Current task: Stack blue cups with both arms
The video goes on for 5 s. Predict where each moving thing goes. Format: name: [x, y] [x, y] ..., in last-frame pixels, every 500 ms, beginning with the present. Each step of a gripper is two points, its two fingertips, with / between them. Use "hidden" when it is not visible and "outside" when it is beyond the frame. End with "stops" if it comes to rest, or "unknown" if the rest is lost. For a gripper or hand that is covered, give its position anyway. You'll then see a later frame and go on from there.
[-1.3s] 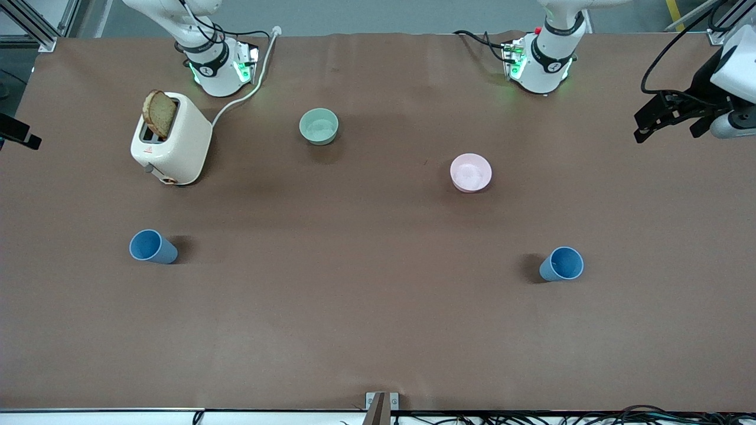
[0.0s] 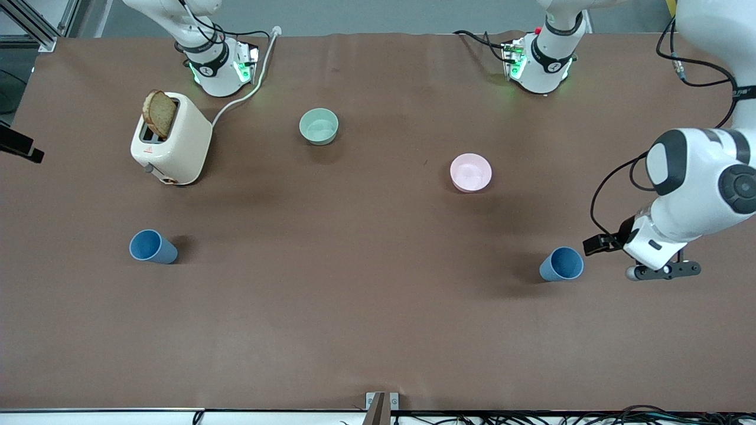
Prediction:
blue cup: [152, 247] [152, 247] [152, 247] [152, 247] [152, 249] [174, 239] [223, 212] [273, 185] [319, 184] [365, 196] [377, 203]
blue cup: [562, 264] [562, 264] [563, 268] [522, 256] [439, 232] [387, 218] [383, 221] [379, 223] stops
robot's left gripper: [587, 253]/[623, 250] [574, 266]/[600, 264] [576, 266]/[582, 266] [551, 260]/[552, 260] [439, 221]/[441, 221] [392, 218]/[394, 218] [385, 222]/[392, 220] [402, 238]/[434, 230] [528, 241]/[570, 229] [622, 191]/[672, 180] [651, 163]/[703, 159]
robot's right gripper: outside/[41, 159] [48, 216]/[88, 219] [102, 239]/[136, 240] [119, 245]/[149, 245] [133, 248]/[144, 248] [136, 248]/[137, 248] [135, 238]/[136, 238] [233, 198]/[235, 198] [327, 162]/[328, 162] [354, 194]/[356, 194] [360, 204]/[362, 204]

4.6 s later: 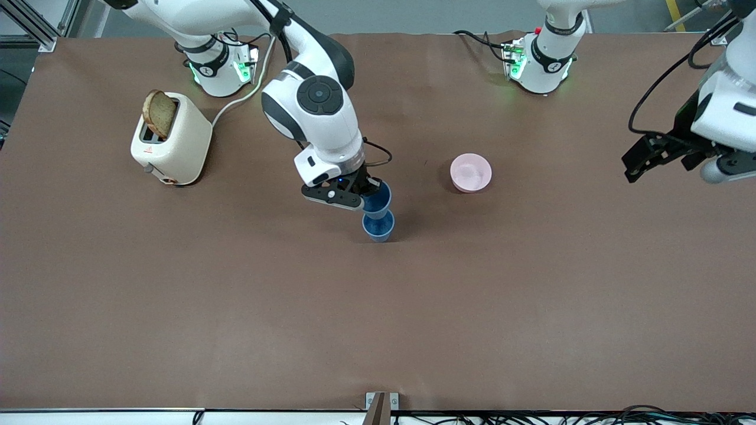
blue cup: [377, 199] [377, 204] [378, 208] [378, 213] [378, 216] stops
robot's left gripper: [630, 177]/[682, 166] [661, 162]/[714, 159] [667, 147]/[720, 145] [666, 147]/[719, 145] [666, 147]/[719, 146] [666, 148]/[719, 146] [666, 148]/[719, 146] [666, 148]/[719, 146] [666, 148]/[719, 146] [665, 148]/[718, 146] [633, 146]/[686, 147]
robot's right gripper: [358, 198]/[360, 198] [360, 205]/[362, 205] [361, 208]/[363, 208] [363, 212]/[364, 212] [362, 215]/[363, 215] [362, 215]/[364, 216] [362, 214]/[366, 214] [357, 215]/[368, 217] [274, 220]/[310, 234] [130, 197]/[172, 214] [26, 135]/[69, 145]

